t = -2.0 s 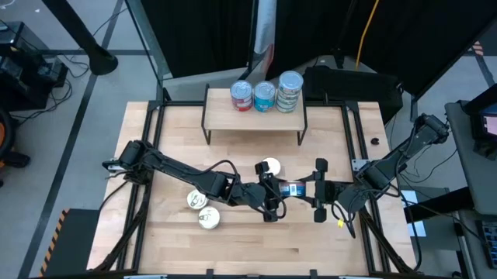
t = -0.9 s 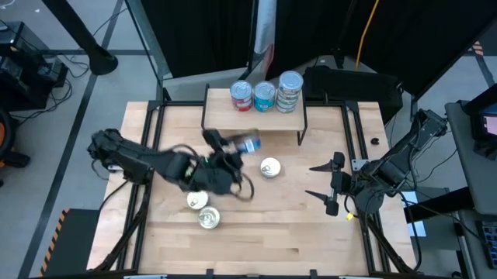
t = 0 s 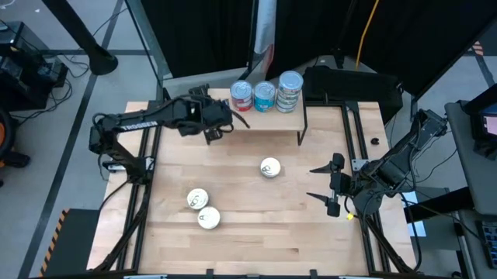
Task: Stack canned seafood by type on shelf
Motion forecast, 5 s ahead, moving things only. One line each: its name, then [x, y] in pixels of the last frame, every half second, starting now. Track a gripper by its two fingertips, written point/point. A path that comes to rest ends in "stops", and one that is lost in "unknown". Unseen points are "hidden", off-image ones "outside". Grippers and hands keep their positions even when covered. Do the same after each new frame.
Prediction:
blue-labelled tuna can: [220, 110] hidden hidden hidden hidden hidden hidden [241, 124] [246, 145] [252, 170] [252, 170]
robot's left gripper: [211, 102]/[215, 112] [213, 104]/[216, 114] [210, 100]/[214, 112] [213, 109]/[217, 120] [213, 106]/[218, 118] [216, 109]/[221, 120] [217, 108]/[223, 119] [221, 117]/[227, 127] [212, 104]/[218, 115] [215, 125]/[219, 137] [246, 167]/[248, 180]

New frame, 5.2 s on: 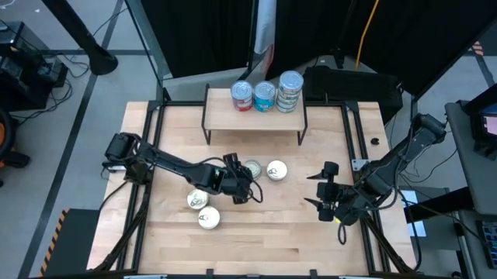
blue-labelled tuna can: [252, 170] [252, 170] [252, 170] [254, 169] [254, 169] [253, 169] [251, 172] [248, 178] [245, 184] stops
robot's left gripper: [246, 168]/[249, 180] [243, 170]/[244, 171] [244, 170]/[244, 170] [244, 174]/[244, 174] [246, 175]/[246, 175] [247, 171]/[247, 171] [244, 175]/[244, 175] [240, 182]/[240, 182] [239, 184]/[239, 184] [236, 182]/[236, 182] [232, 185]/[232, 185]
robot's right gripper: [305, 198]/[307, 179] [296, 192]/[298, 178] [292, 186]/[294, 177] [288, 186]/[289, 178] stops

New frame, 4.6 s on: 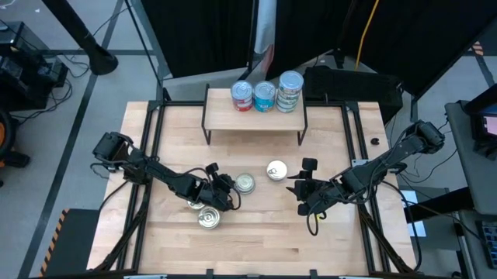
pull-tab can with white lid: [209, 218] [209, 218] [209, 218] [209, 218] [203, 221] [198, 224] stops
robot's right gripper: [287, 186]/[287, 178] [287, 186]/[287, 178] [287, 186]/[287, 178] [287, 186]/[287, 178] [287, 186]/[288, 178] [287, 187]/[288, 179] [273, 186]/[273, 178] [257, 180]/[257, 180] [251, 181]/[251, 180] [255, 180]/[255, 180] [256, 182]/[256, 182]

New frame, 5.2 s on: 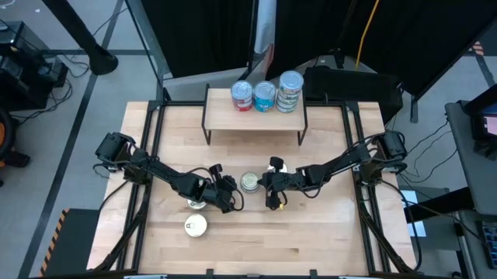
blue-labelled tuna can: [250, 182] [251, 182] [254, 188] [256, 194] [259, 195] [259, 195] [258, 195] [256, 195] [256, 196] [255, 196] [252, 196]
robot's left gripper: [236, 185]/[236, 185] [236, 184]/[236, 184] [236, 184]/[236, 184] [245, 194]/[245, 194] [249, 193]/[249, 193] [252, 194]/[252, 195] [252, 195]/[252, 195] [251, 194]/[251, 194] [246, 195]/[246, 195] stops
robot's right gripper: [258, 181]/[258, 181] [260, 183]/[260, 183] [264, 191]/[264, 191] [266, 197]/[266, 197] [266, 195]/[266, 195] [267, 194]/[267, 194] [271, 193]/[271, 193] [275, 196]/[275, 196] [268, 194]/[268, 194] [264, 195]/[264, 195] [262, 191]/[262, 191]

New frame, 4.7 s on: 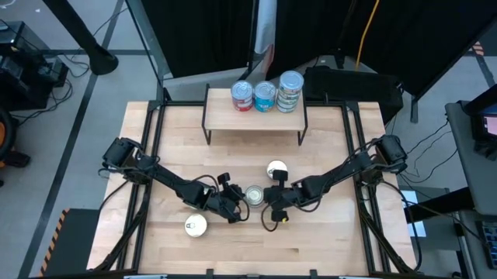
blue-labelled tuna can: [254, 196] [250, 197] [249, 197] [249, 198] [249, 197] [247, 194] [247, 191] [247, 190] [247, 189] [246, 187] [251, 188]
robot's left gripper: [245, 195]/[245, 195] [243, 196]/[243, 196] [236, 200]/[236, 200] [239, 208]/[236, 219] [251, 190]/[244, 203] [247, 182]/[254, 198] [230, 182]/[242, 193] [219, 185]/[230, 197] stops
robot's right gripper: [264, 194]/[264, 194] [258, 192]/[258, 192] [258, 191]/[258, 191] [276, 206]/[276, 206] [270, 210]/[270, 210] [272, 214]/[273, 209] [257, 205]/[264, 193] [240, 198]/[254, 183] [239, 196]/[253, 181] [247, 190]/[253, 183] [252, 194]/[255, 185]

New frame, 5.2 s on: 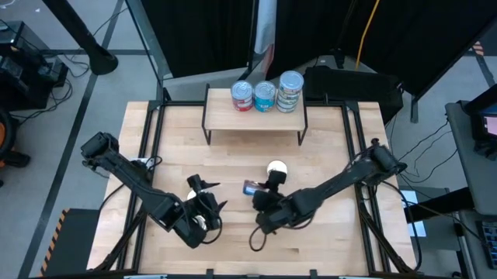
blue-labelled tuna can: [254, 188] [257, 189] [256, 194] [256, 193] [255, 185] [239, 151] [224, 117] [220, 109] stops
robot's left gripper: [220, 183]/[227, 200] [240, 181]/[246, 206] [248, 180]/[252, 203] [250, 184]/[252, 198] [249, 180]/[250, 192] [229, 145]/[233, 156] [216, 106]/[218, 116] [214, 99]/[215, 109] [216, 101]/[216, 111] [217, 100]/[221, 116] [221, 102]/[225, 120]
robot's right gripper: [255, 192]/[258, 183] [260, 193]/[262, 181] [260, 197]/[261, 186] [258, 197]/[259, 185] [260, 190]/[264, 173] [275, 188]/[282, 167] [291, 189]/[297, 169] [295, 187]/[301, 167] stops

